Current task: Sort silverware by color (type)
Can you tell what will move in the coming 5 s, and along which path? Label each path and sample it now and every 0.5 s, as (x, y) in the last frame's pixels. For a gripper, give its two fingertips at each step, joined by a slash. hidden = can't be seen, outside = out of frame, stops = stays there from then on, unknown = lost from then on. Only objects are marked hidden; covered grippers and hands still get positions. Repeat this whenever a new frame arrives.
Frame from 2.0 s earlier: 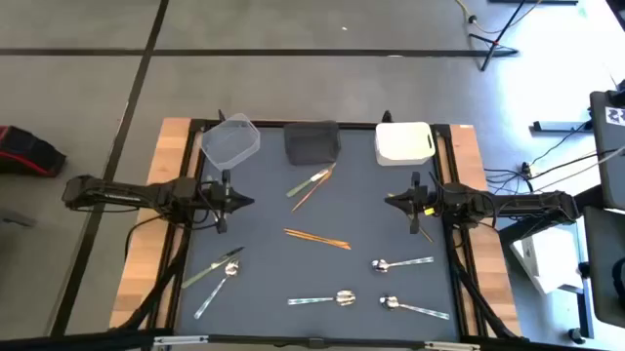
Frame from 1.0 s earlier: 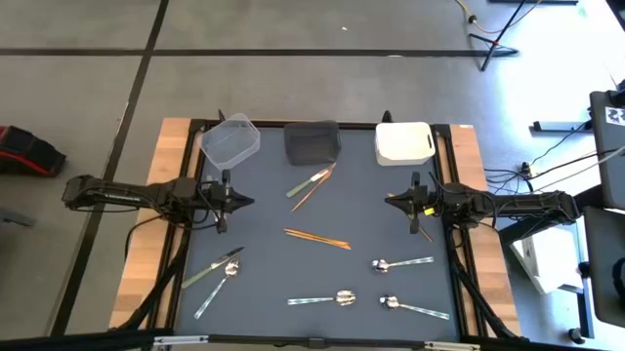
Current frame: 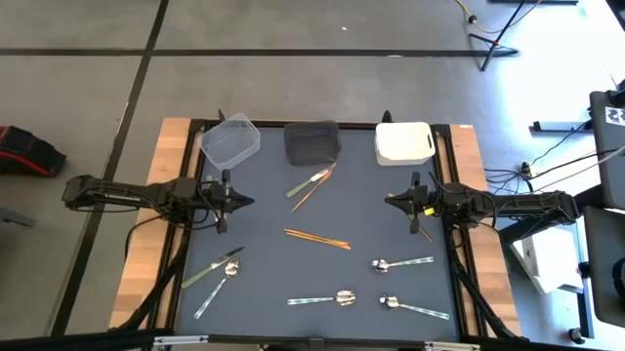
copper knife: (409, 216) (409, 216) (409, 216) (409, 216) (409, 216) (409, 216) (409, 217) (410, 217) (408, 214) (402, 200) (398, 169)
robot's left gripper: (254, 202)/(254, 202) (250, 185)/(250, 185) (240, 167)/(240, 167) (249, 176)/(249, 176) stops
robot's right gripper: (385, 201)/(385, 201) (385, 201)/(385, 201) (393, 176)/(393, 176) (409, 171)/(409, 171) (411, 198)/(415, 195) (405, 212)/(412, 204) (405, 217)/(411, 210) (408, 217)/(410, 214) (407, 214)/(407, 214) (399, 202)/(399, 202) (395, 172)/(395, 172)

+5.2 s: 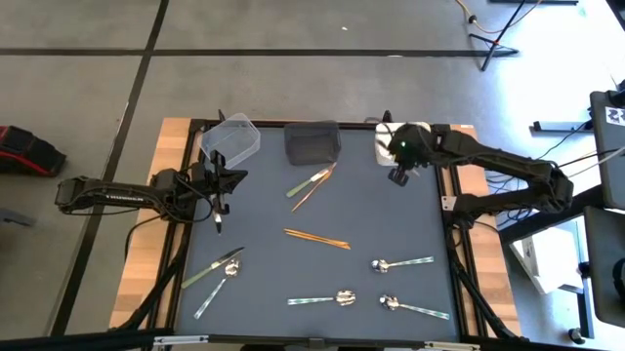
copper knife: (396, 157) (401, 140) (403, 136) (402, 141) stops
copper knife: (317, 237) (317, 237) (317, 237) (317, 237) (317, 237) (317, 237) (317, 237) (317, 237) (318, 235) (319, 233) (325, 224)
robot's left gripper: (247, 172)/(247, 172) (247, 172)/(247, 172) (247, 172)/(247, 172) (247, 172)/(247, 172) (247, 171)/(247, 171) (248, 175)/(248, 175) (257, 186)/(257, 186) (276, 216)/(276, 216) stops
robot's right gripper: (396, 156)/(396, 156) (399, 129)/(399, 129) (405, 133)/(405, 133) (409, 140)/(409, 140) (406, 135)/(413, 128) (358, 176)/(360, 167) (328, 227)/(328, 217) (308, 233)/(309, 223) (310, 234)/(311, 224) (313, 232)/(313, 227) (314, 229)/(314, 228)

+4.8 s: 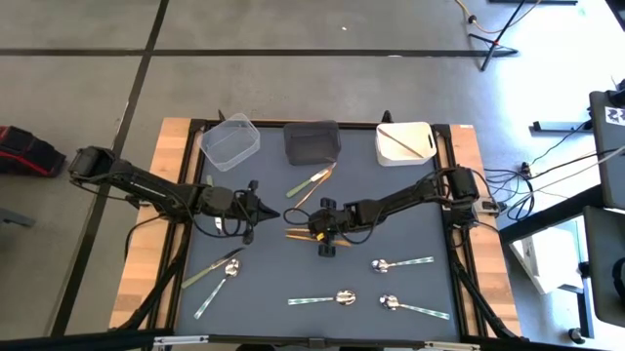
copper knife: (319, 232) (334, 212) (350, 192) (379, 151) (401, 138) stops
robot's right gripper: (314, 232)/(314, 230) (316, 223)/(316, 223) (339, 197)/(339, 197) (375, 144)/(375, 144) (392, 129)/(392, 129) (394, 133)/(395, 133) (390, 132)/(396, 126) (353, 172)/(355, 162) (329, 223)/(328, 212) (312, 239)/(312, 229) (308, 244)/(307, 234)

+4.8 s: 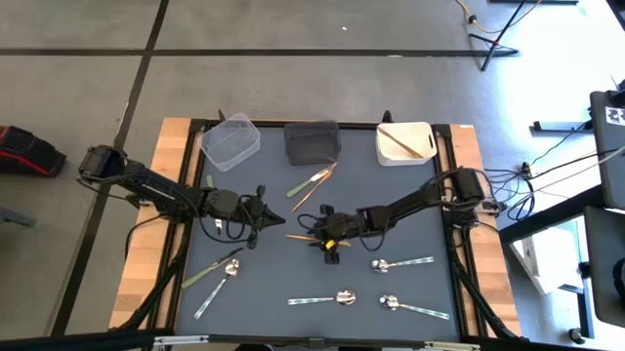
copper knife: (320, 240) (320, 238) (321, 235) (335, 221) (359, 196) (380, 163) (396, 141) (403, 139) (404, 143) (404, 148) (404, 148)
robot's right gripper: (308, 244)/(308, 234) (308, 238)/(308, 234) (310, 234)/(310, 233) (321, 223)/(321, 222) (350, 191)/(350, 191) (374, 150)/(375, 149) (387, 132)/(387, 131) (390, 128)/(390, 127) (394, 132)/(396, 130) (372, 137)/(377, 129) (380, 144)/(386, 137)

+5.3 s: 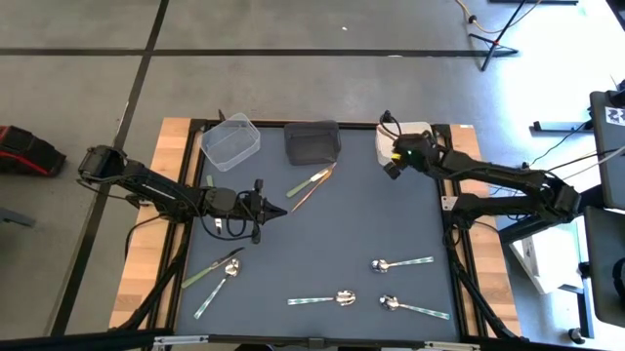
robot's right gripper: (394, 152)/(401, 146) (414, 165)/(422, 160) (417, 168)/(424, 162) (421, 167)/(428, 160) (428, 165)/(428, 164) (430, 164)/(430, 164) (429, 149)/(429, 149) (420, 143)/(420, 143) (425, 139)/(426, 139) (425, 143)/(425, 143) (403, 126)/(403, 126)

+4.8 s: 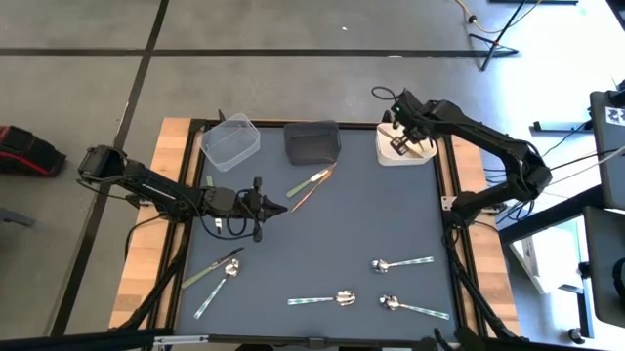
copper knife: (313, 190) (313, 190) (313, 190) (313, 190) (313, 190) (313, 190) (317, 198) (321, 206) (321, 215) (309, 223) (315, 219)
robot's left gripper: (288, 210)/(288, 210) (288, 210)/(288, 210) (288, 210)/(288, 210) (291, 201)/(292, 206) (307, 197)/(309, 204) (306, 196)/(308, 203) (307, 202)/(307, 202) (308, 207)/(309, 209) (306, 214)/(306, 216) (302, 225)/(302, 228) (309, 220)/(308, 222)
robot's right gripper: (412, 134)/(412, 134) (397, 131)/(398, 130) (384, 128)/(391, 121) (336, 188)/(338, 177) (335, 209)/(335, 197) (335, 209)/(335, 197) (334, 209)/(335, 197) (342, 206)/(343, 194) (355, 205)/(355, 192) (343, 218)/(341, 205) (321, 227)/(318, 213)

